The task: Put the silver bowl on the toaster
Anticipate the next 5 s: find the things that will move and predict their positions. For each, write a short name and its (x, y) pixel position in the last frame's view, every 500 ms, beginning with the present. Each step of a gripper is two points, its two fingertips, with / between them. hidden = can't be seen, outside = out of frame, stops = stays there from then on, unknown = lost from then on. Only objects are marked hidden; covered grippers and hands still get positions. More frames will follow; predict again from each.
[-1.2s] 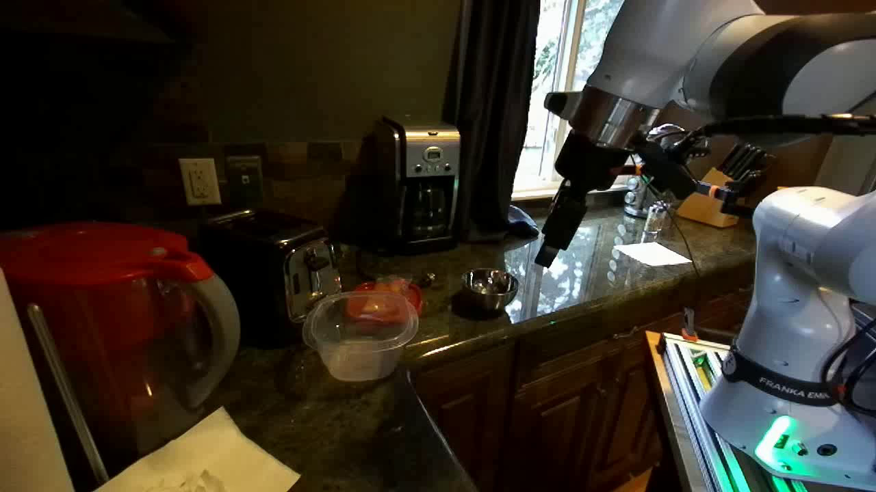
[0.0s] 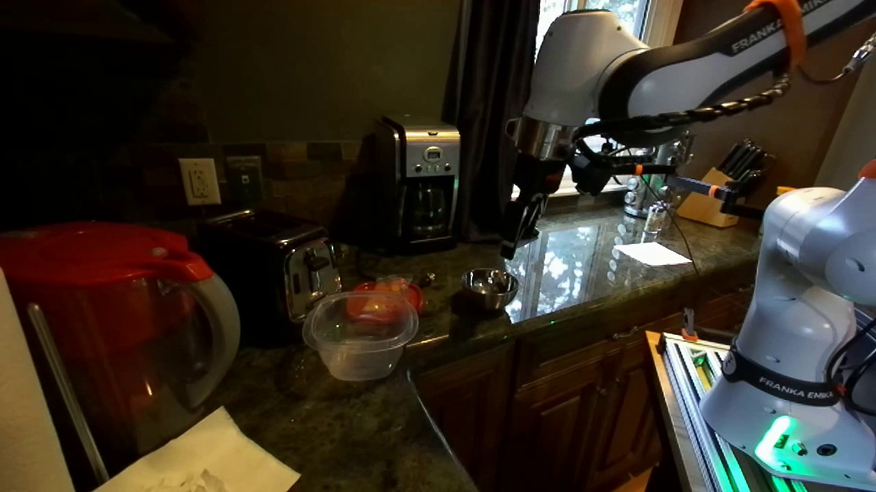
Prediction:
silver bowl: (489, 290) (489, 290) (489, 290) (489, 290) (489, 290) (482, 284) (465, 252) (451, 203) (425, 152) (395, 76) (386, 94)
gripper: (524, 237)/(507, 257) (523, 242)/(505, 259) (530, 245)/(507, 255) (533, 270)/(508, 279) (517, 278)/(502, 282) (502, 280)/(501, 281) (490, 252)/(489, 252) (476, 198)/(475, 198) (452, 160)/(450, 160) (419, 84)/(418, 83) (413, 98)/(412, 97)

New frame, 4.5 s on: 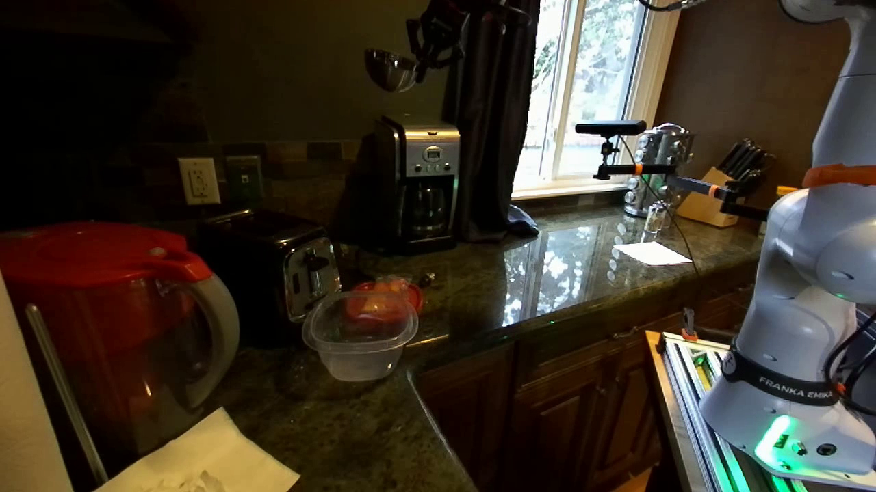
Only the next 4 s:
silver bowl: (393, 71) (385, 95) (362, 150) (338, 184) (310, 185) (288, 186) (270, 187) (273, 198) (271, 206)
gripper: (419, 82)/(418, 81) (413, 102)/(411, 101) (390, 159)/(388, 159) (374, 190)/(373, 189) (344, 193)/(343, 192) (325, 192)/(323, 191) (302, 201)/(301, 200) (306, 208)/(304, 207) (302, 204)/(289, 199)

